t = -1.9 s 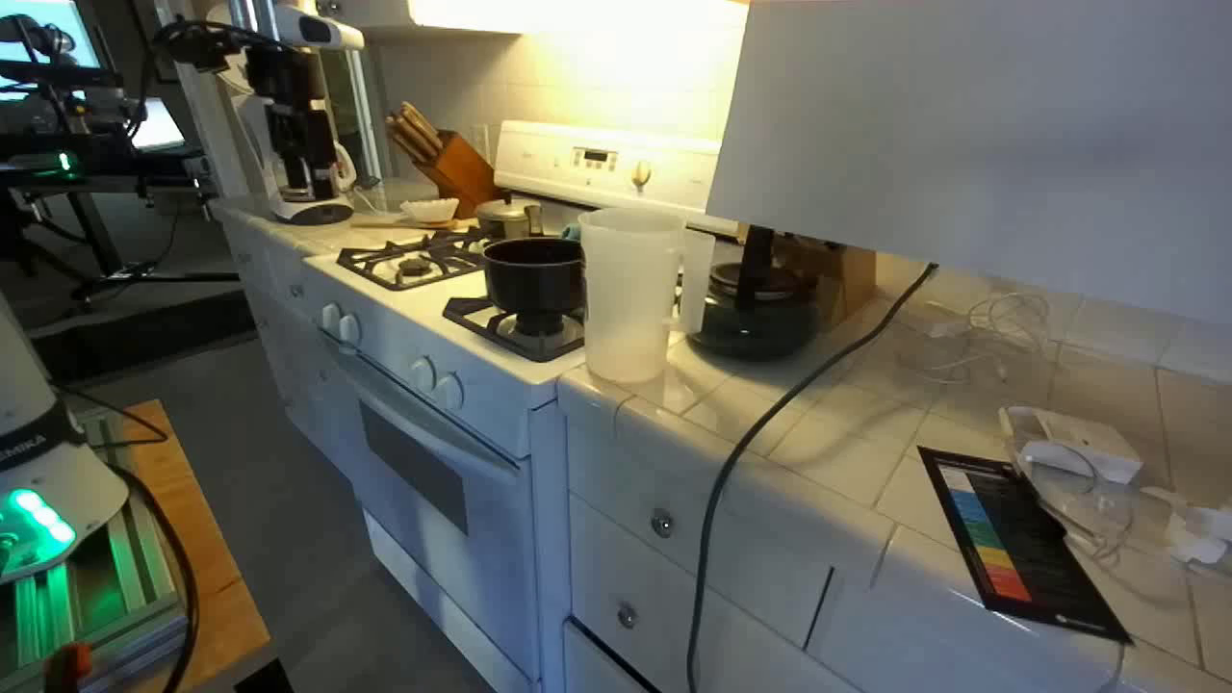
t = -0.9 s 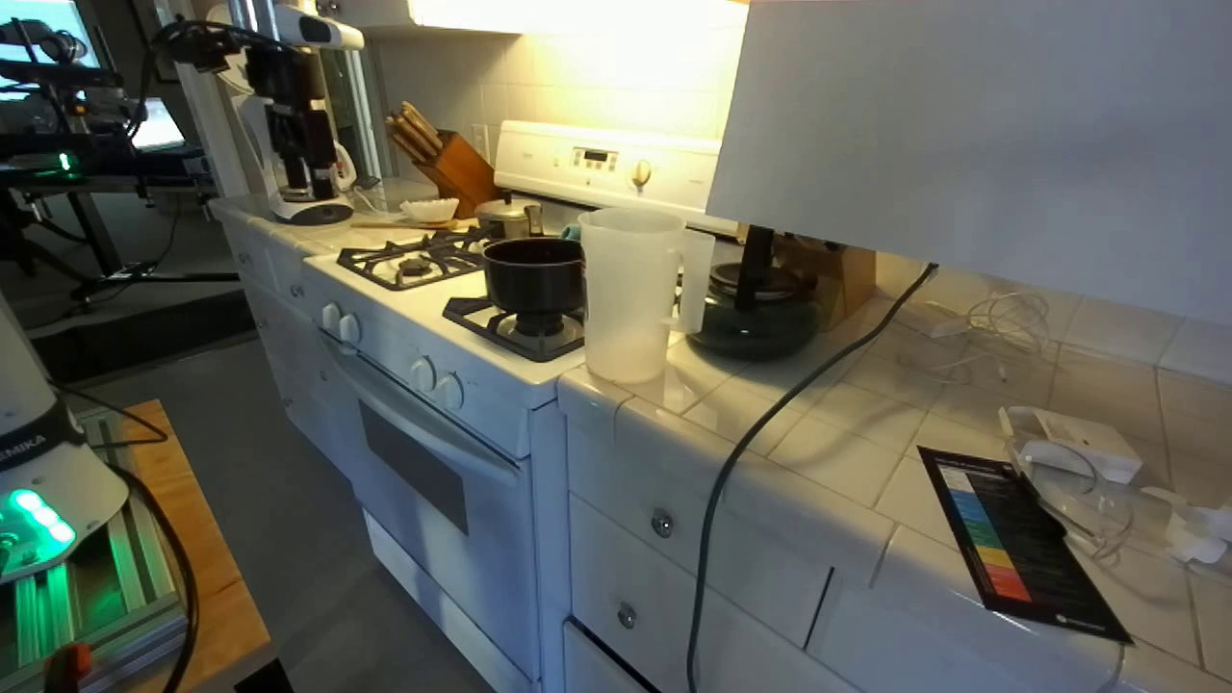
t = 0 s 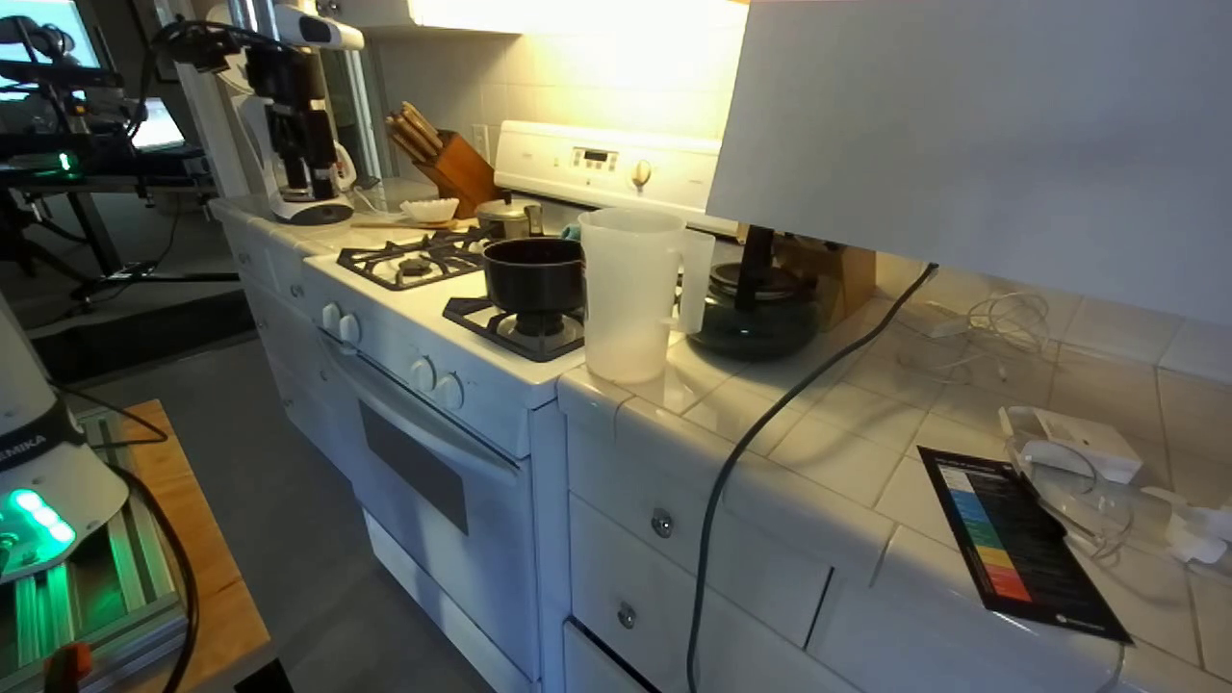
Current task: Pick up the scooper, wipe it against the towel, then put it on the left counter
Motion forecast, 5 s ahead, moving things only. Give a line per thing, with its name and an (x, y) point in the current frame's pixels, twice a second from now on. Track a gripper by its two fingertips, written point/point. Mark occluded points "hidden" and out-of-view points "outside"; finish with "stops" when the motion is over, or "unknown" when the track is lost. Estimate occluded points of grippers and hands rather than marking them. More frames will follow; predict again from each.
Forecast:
gripper: (326, 198)/(303, 189) (328, 197)/(305, 189) (410, 164)/(388, 160) (484, 179)/(466, 171) (540, 208)/(518, 205) (551, 238)/(528, 234) (565, 249)/(542, 245) (562, 255)/(540, 252) (566, 263)/(544, 260) (555, 280)/(546, 278) (552, 271)/(552, 271)

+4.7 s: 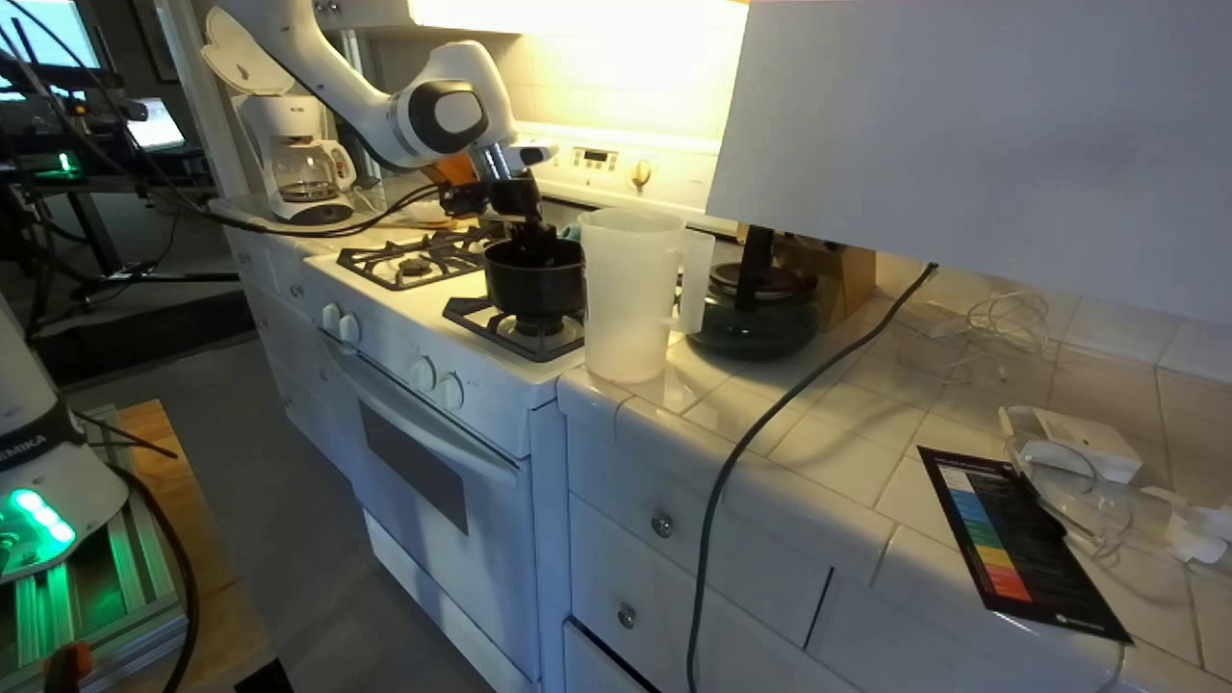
black measuring scoop: hidden hidden hidden (537, 207) (534, 200) (531, 193) (526, 191) (508, 211) (514, 201) (513, 193) (523, 172)
gripper: (553, 279)/(548, 278) (554, 264)/(553, 264) (543, 223)/(543, 223) (530, 192)/(530, 192) (537, 188)/(537, 187) (516, 208)/(515, 208) (520, 179)/(519, 178) (506, 195)/(505, 194) (509, 191)/(508, 190) (508, 188)/(507, 187) (512, 161)/(512, 160)

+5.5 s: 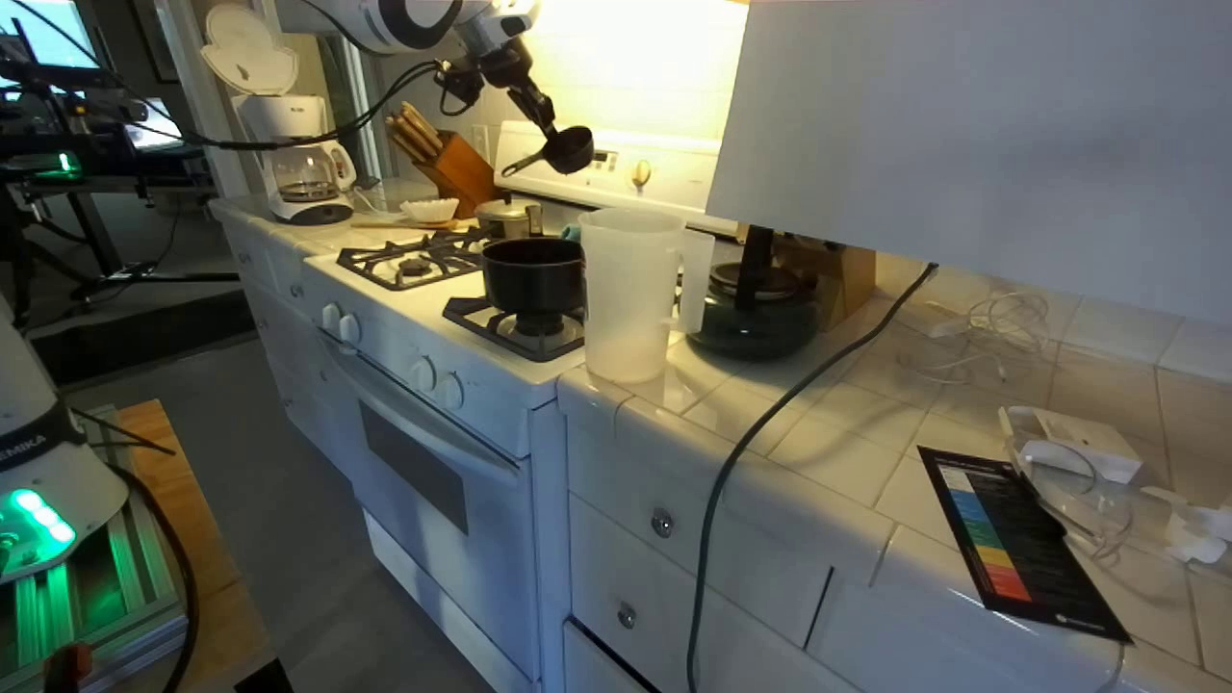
black measuring scoop: (562, 152) (582, 147) (583, 156) (582, 166) (582, 178) (585, 195) (581, 202) (569, 220) (583, 231) hidden hidden
gripper: (557, 141)/(557, 140) (577, 136)/(577, 136) (579, 137)/(579, 137) (578, 144)/(578, 144) (579, 169)/(579, 168) (584, 183)/(584, 183) (581, 192)/(581, 191) (566, 211)/(566, 211) (587, 221)/(587, 220) (605, 230)/(605, 229) (585, 219)/(585, 218)

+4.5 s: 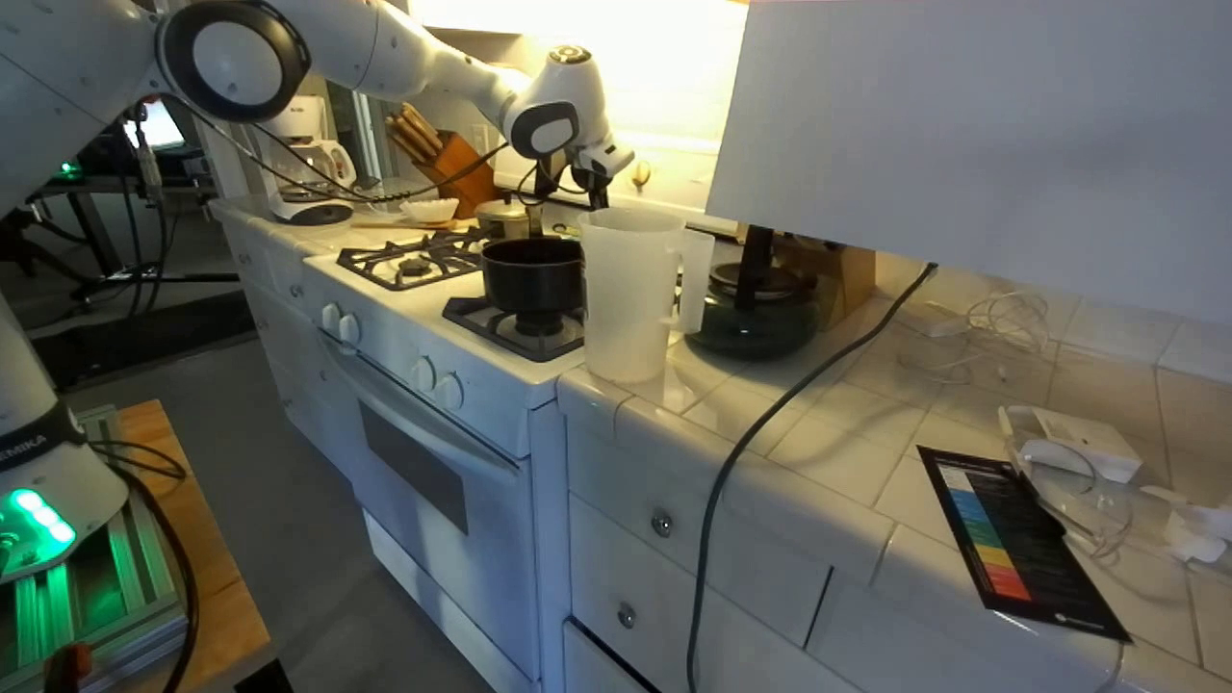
black measuring scoop: hidden hidden (570, 204) (561, 215) (568, 226) (574, 231) hidden hidden (576, 117) (546, 120) (498, 124)
gripper: (605, 230)/(605, 229) (583, 217)/(583, 216) (568, 190)/(568, 190) (557, 203)/(556, 203) (571, 224)/(571, 223) (576, 225)/(576, 225) (621, 245)/(621, 244) (632, 200)/(632, 200) (600, 126)/(600, 125) (529, 94)/(528, 93) (480, 112)/(479, 111)

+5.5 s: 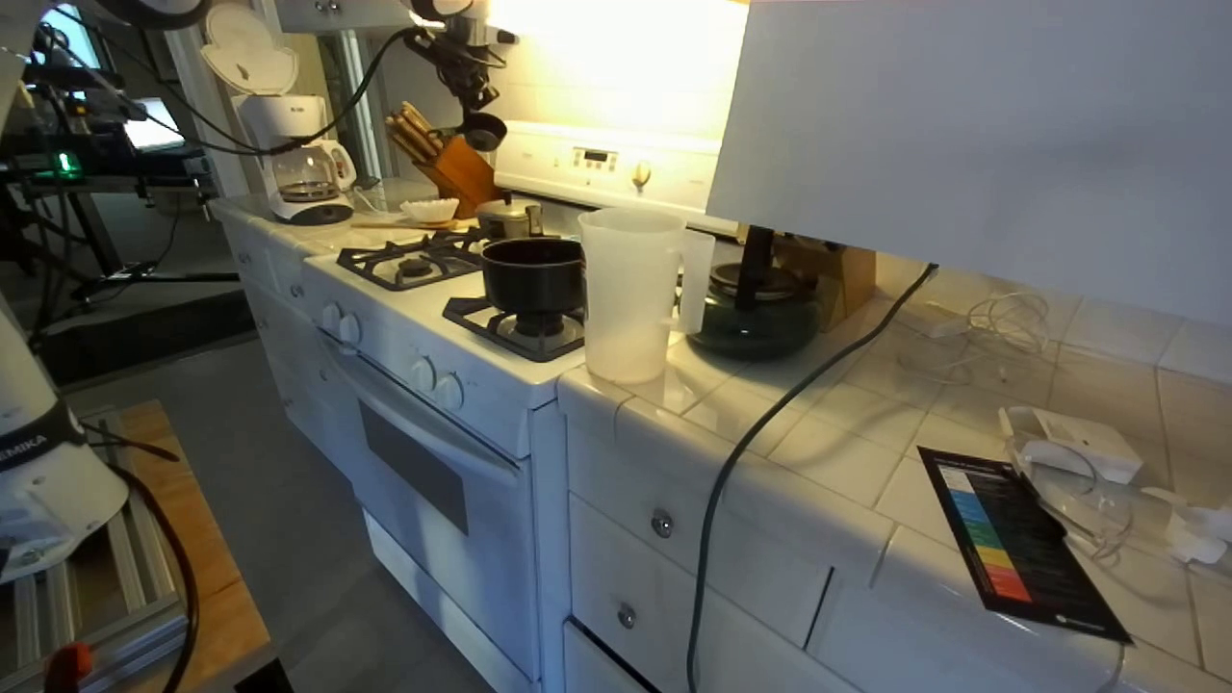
black measuring scoop: (479, 133) (444, 154) (435, 167) (433, 179) (433, 195) (439, 206) (432, 203) (408, 191) (391, 192) (386, 198) (378, 216)
gripper: (471, 121)/(470, 121) (437, 144)/(436, 143) (409, 167)/(408, 167) (420, 176)/(419, 176) (419, 190)/(418, 190) (432, 202)/(431, 202) (423, 201)/(422, 201) (398, 188)/(397, 188) (377, 189)/(376, 189) (374, 193)/(373, 193) (364, 213)/(363, 213)

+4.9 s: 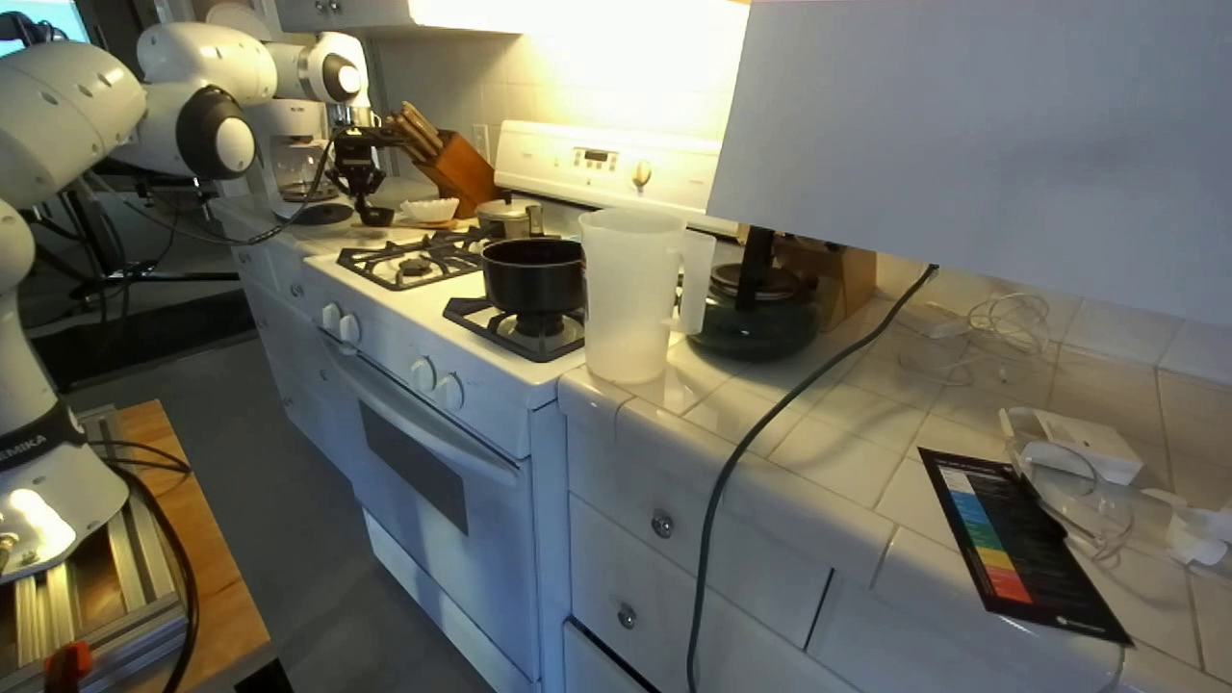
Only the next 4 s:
gripper: (363, 212)/(362, 212) (366, 215)/(366, 215) (367, 214)/(366, 214) (372, 215)/(365, 216) (379, 205)/(353, 211) (341, 172)/(307, 182) (313, 140)/(272, 143) (315, 135)/(275, 139) (298, 120)/(261, 128)

